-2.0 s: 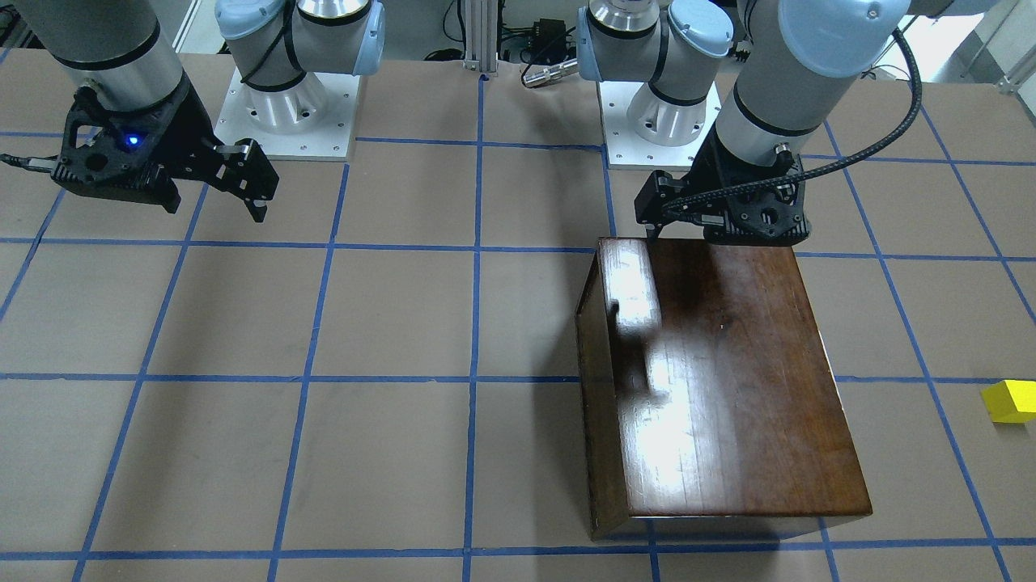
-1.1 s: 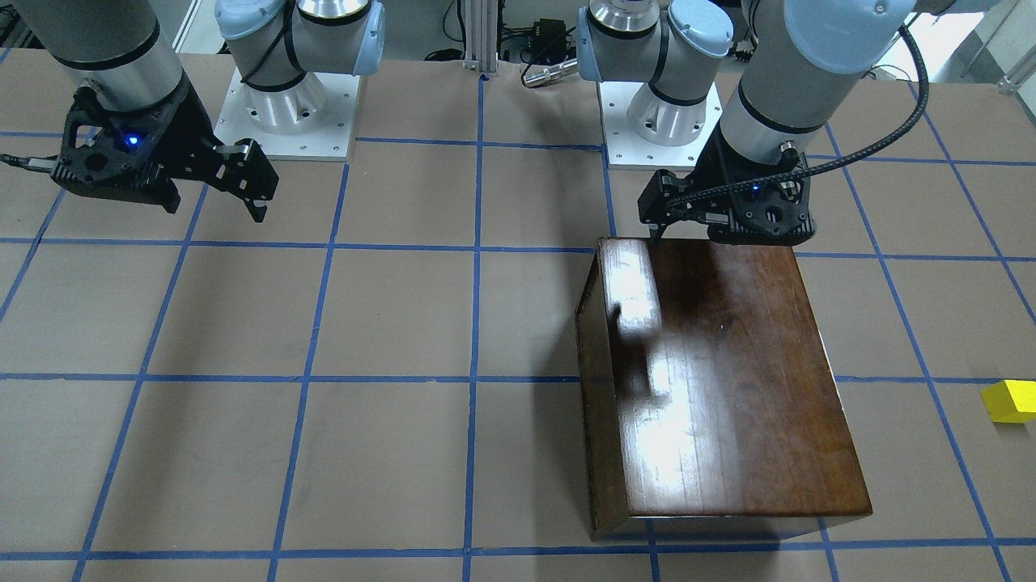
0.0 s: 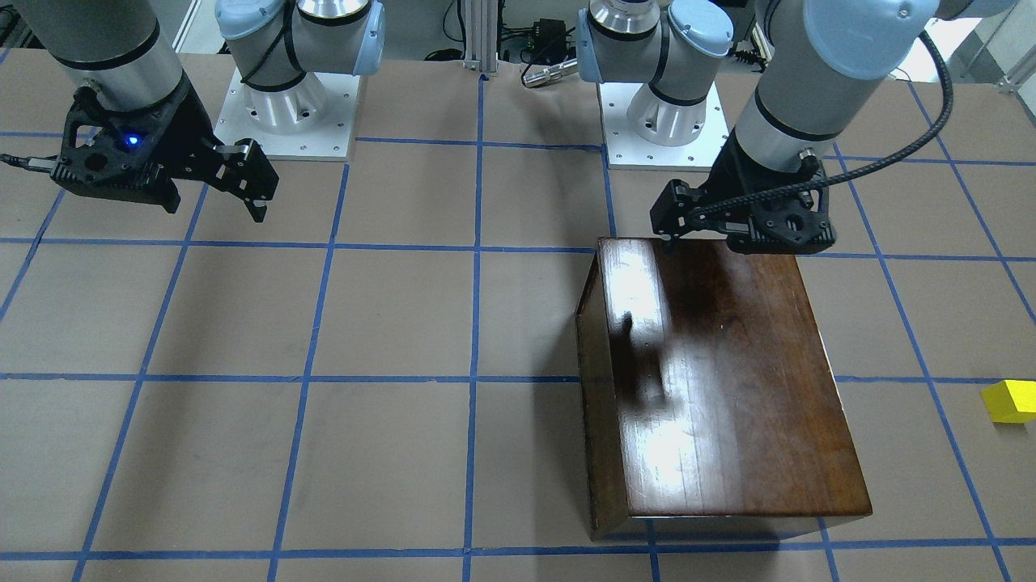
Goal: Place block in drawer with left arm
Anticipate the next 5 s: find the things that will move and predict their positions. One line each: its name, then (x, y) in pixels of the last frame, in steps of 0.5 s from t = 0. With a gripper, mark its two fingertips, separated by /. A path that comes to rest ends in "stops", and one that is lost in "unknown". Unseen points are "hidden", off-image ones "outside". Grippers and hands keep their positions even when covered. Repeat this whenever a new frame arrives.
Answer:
robot's left gripper: (759, 253)/(687, 255) (889, 276)/(817, 276) (983, 315)/(914, 305) (954, 368)/(898, 348) (904, 389)/(857, 367) (886, 405)/(840, 383) (875, 406)/(831, 389) (866, 408)/(823, 391) (863, 408)/(820, 393) (872, 405)/(826, 390) (883, 406)/(835, 391)

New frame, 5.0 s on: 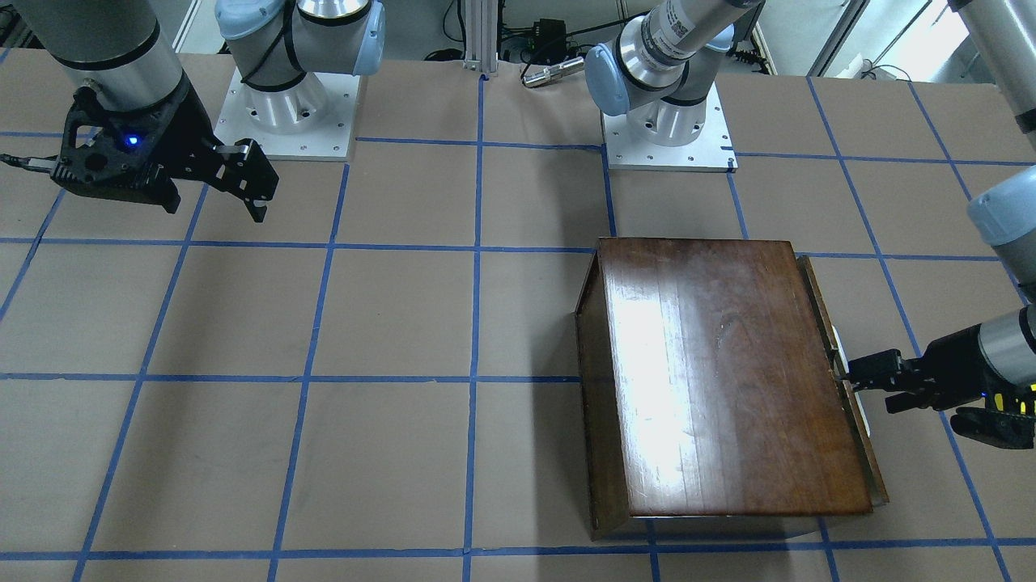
wooden drawer: (764, 386) (770, 386) (776, 387) (783, 387) (790, 388) (797, 388) (805, 388) (817, 389) (832, 390) (838, 390) (843, 390)
robot's left gripper: (883, 406)/(835, 391) (893, 408)/(843, 391) (896, 404)/(846, 386) (900, 400)/(851, 381) (914, 405)/(864, 385) (929, 415)/(877, 393) (935, 419)/(882, 396) (948, 419)/(895, 397) (967, 422)/(913, 399) (977, 421)/(922, 398) (985, 413)/(930, 390)

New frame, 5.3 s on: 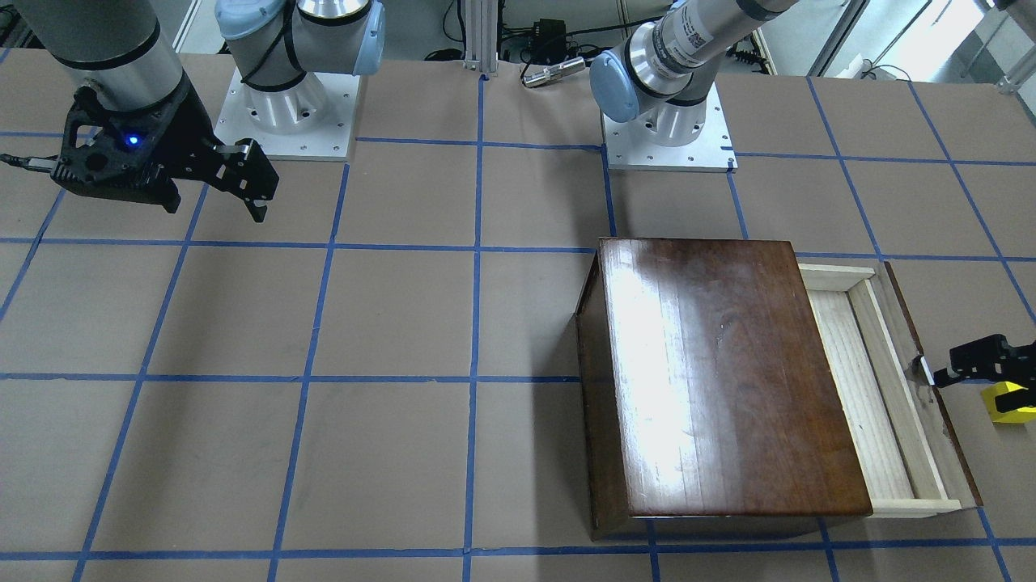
yellow block: (1012, 401) (1012, 401) (1012, 401) (1012, 401) (1012, 401) (1012, 399) (1011, 388) (1011, 377) (985, 373) (909, 387) (892, 392)
robot's left gripper: (1002, 400)/(944, 378) outside/(1023, 372) outside outside/(1018, 405) outside/(997, 410) (1034, 407)/(1001, 405) outside/(1034, 392) outside (1019, 383)/(978, 381) (927, 396)/(892, 397) (896, 401)/(863, 403)

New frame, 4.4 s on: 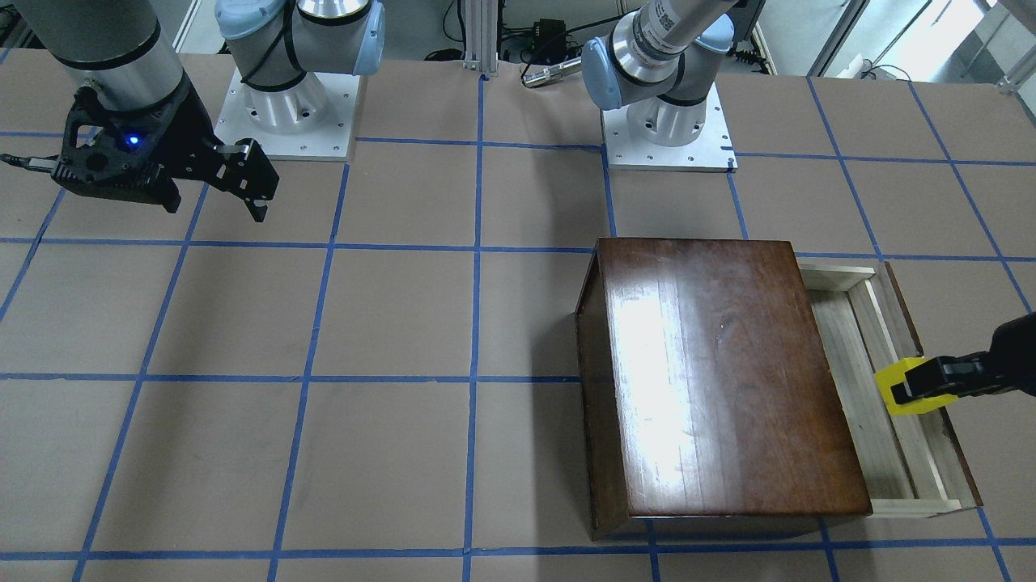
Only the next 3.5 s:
yellow block: (911, 386) (894, 391) (877, 395) (863, 399) stops
robot's left gripper: (936, 394)/(901, 395) (899, 401)/(867, 403) (881, 403)/(849, 405) (903, 401)/(851, 403) (942, 375)/(867, 373) (854, 324)/(772, 322) (762, 290)/(684, 284) (740, 260)/(666, 255)

